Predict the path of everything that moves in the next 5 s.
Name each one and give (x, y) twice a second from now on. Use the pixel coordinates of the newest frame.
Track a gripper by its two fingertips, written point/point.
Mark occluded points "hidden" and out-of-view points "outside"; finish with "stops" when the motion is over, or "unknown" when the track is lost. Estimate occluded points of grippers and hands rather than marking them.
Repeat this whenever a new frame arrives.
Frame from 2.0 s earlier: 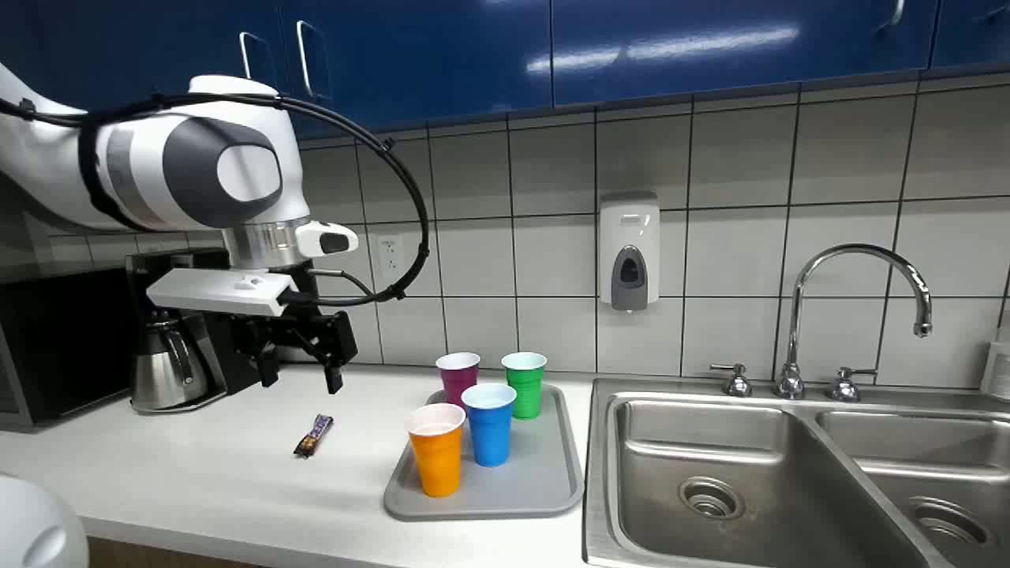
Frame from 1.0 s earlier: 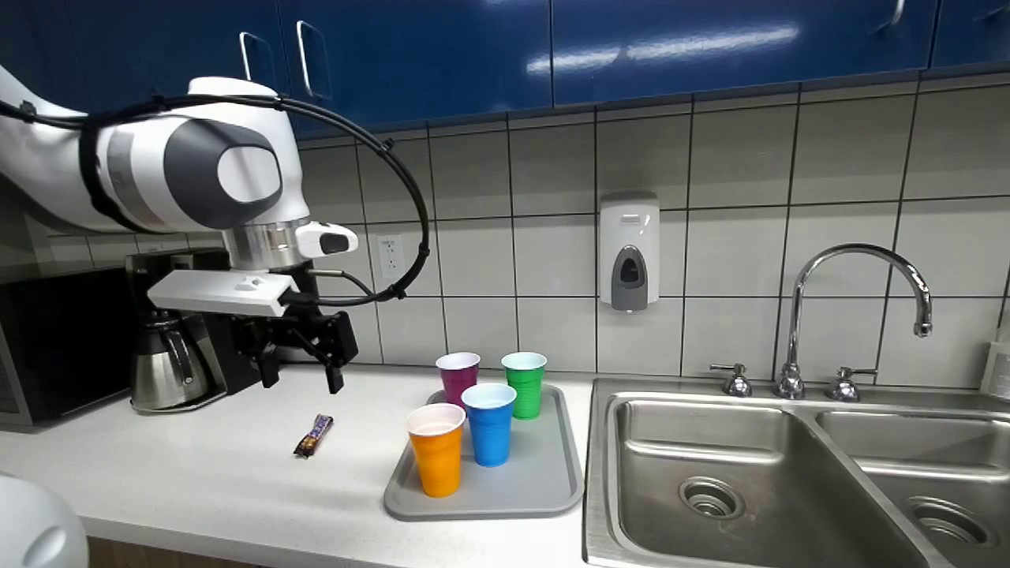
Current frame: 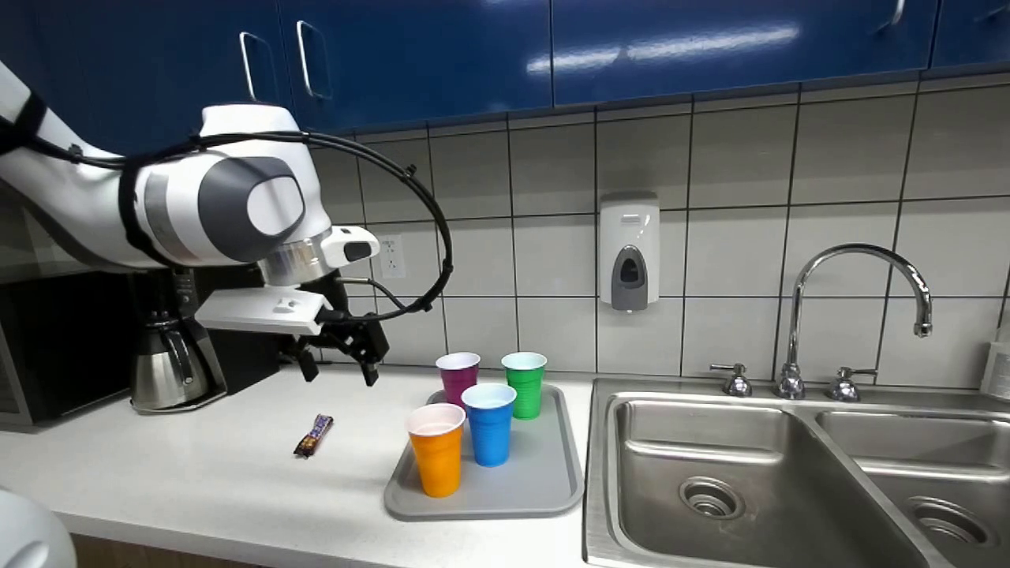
orange plastic cup: (437, 448) (437, 448) (437, 448) (437, 448) (437, 448) (437, 448) (437, 446) (437, 442) (437, 439) (431, 434) (419, 425)
gripper: (371, 380)/(314, 378) (393, 390)/(338, 387) (415, 392)/(363, 388) (431, 402)/(381, 398) (434, 415)/(386, 410) (436, 421)/(387, 417) (428, 426)/(397, 423) (416, 426)/(412, 425) (418, 420)/(416, 419) (412, 416)/(409, 416) (401, 406)/(399, 406)

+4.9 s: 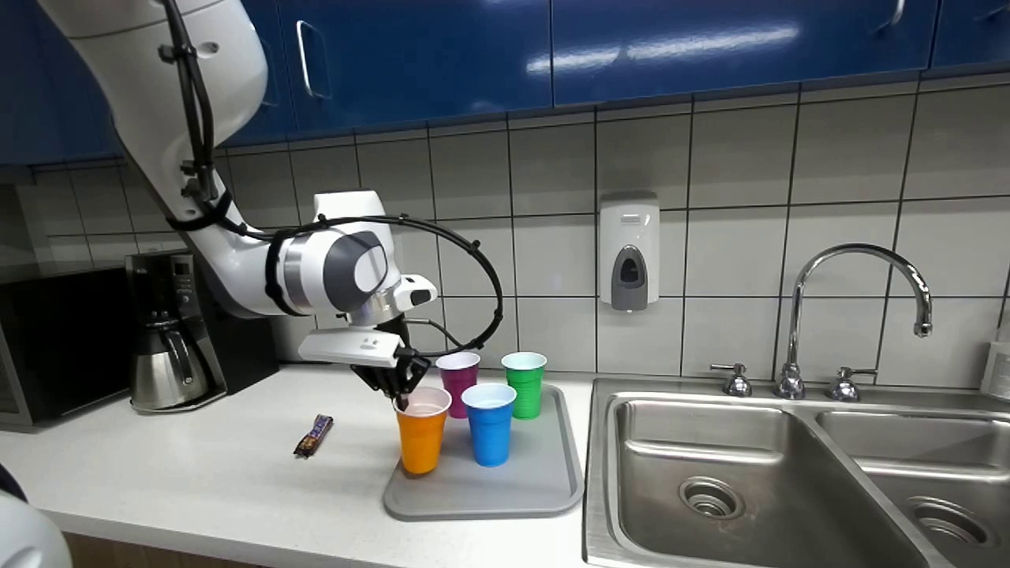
orange plastic cup: (421, 428) (401, 412) (363, 413) (324, 421) (309, 435) (306, 452) stops
gripper: (403, 408)/(400, 408) (383, 393)/(381, 393) (344, 395)/(341, 395) (304, 402)/(301, 403) (286, 416)/(283, 417) (283, 433)/(280, 433) (285, 439)/(277, 441) (300, 436)/(259, 443) (306, 427)/(249, 436) (301, 413)/(246, 418) (305, 390)/(251, 391)

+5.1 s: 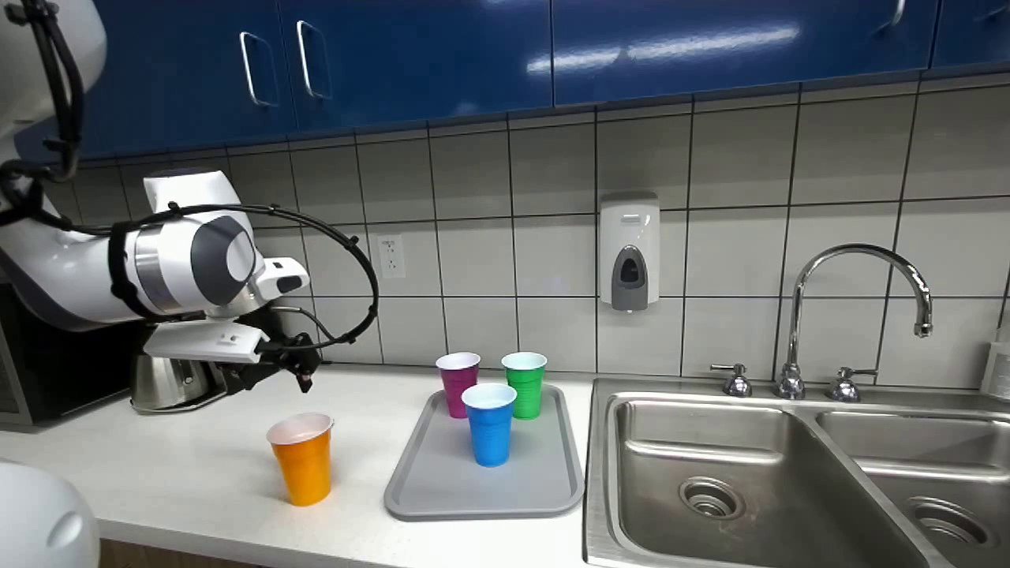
gripper: (306, 387)/(253, 387) (325, 365)/(275, 361) (362, 356)/(314, 349) (400, 354)/(354, 347) (435, 360)/(390, 352) (463, 368)/(418, 359) (482, 378)/(438, 372) (486, 390)/(443, 385) (489, 397)/(446, 391) (485, 403)/(453, 399) (474, 404)/(468, 403)

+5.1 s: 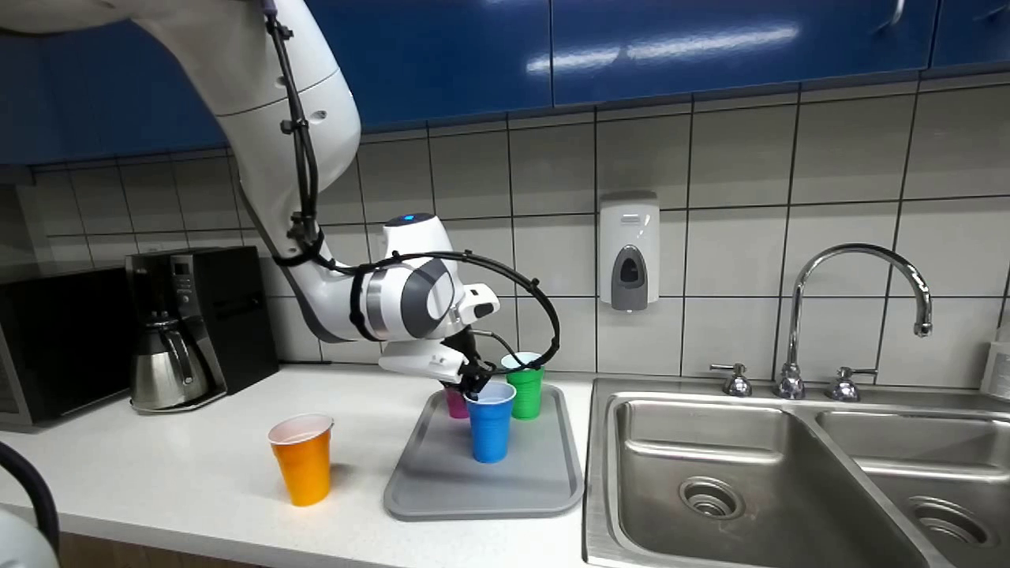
blue plastic cup: (489, 420) (488, 415) (472, 398) (455, 381) (432, 373) (405, 375) (378, 377) (373, 388) (372, 400) stops
gripper: (473, 403)/(470, 403) (475, 398)/(473, 398) (466, 384)/(465, 383) (446, 363)/(444, 363) (417, 351)/(415, 351) (382, 350)/(381, 350) (360, 360)/(359, 360) (360, 371)/(358, 371) (357, 385)/(355, 385) (352, 396)/(348, 397) (360, 394)/(331, 401)

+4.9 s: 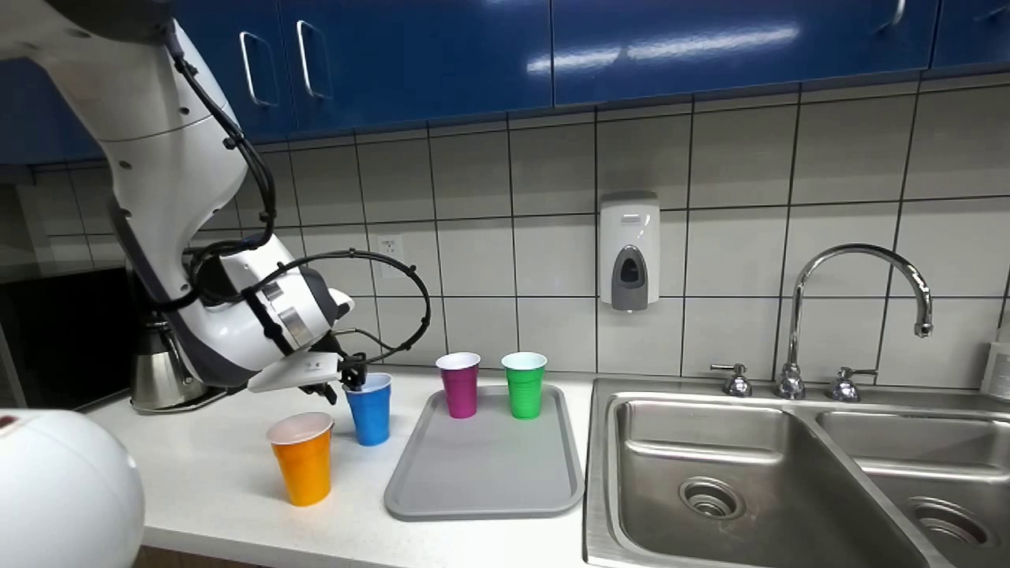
gripper: (357, 395)/(335, 401) (368, 386)/(324, 397) (372, 367)/(328, 376) (381, 348)/(338, 356) (399, 340)/(356, 347) (409, 347)/(367, 351) (426, 347)/(384, 345) (423, 353)/(381, 346) (433, 353)/(392, 344) (445, 359)/(405, 351) (457, 357)/(417, 352)

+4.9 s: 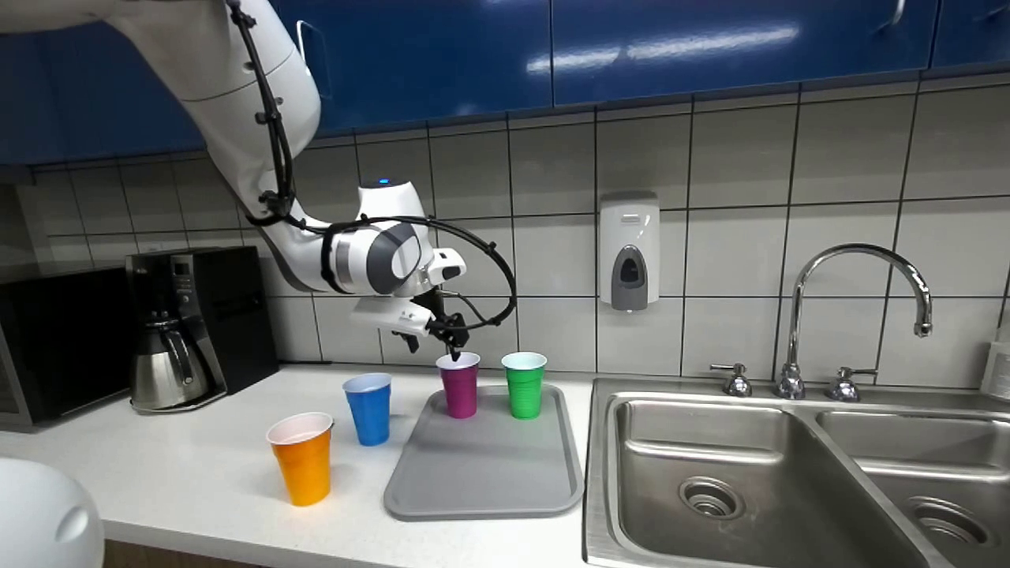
purple plastic cup: (459, 383) (459, 383) (459, 383) (459, 383) (459, 383) (459, 383) (460, 383) (460, 379) (458, 363) (446, 347) (427, 345)
gripper: (455, 357)/(416, 351) (455, 355)/(415, 351) (456, 356)/(418, 353) (459, 362)/(422, 358) (460, 368)/(424, 364) (458, 374)/(434, 371) (449, 374)/(446, 373) (449, 371)/(447, 371) (446, 353)/(444, 353) (435, 337)/(433, 337) (414, 337)/(412, 337)

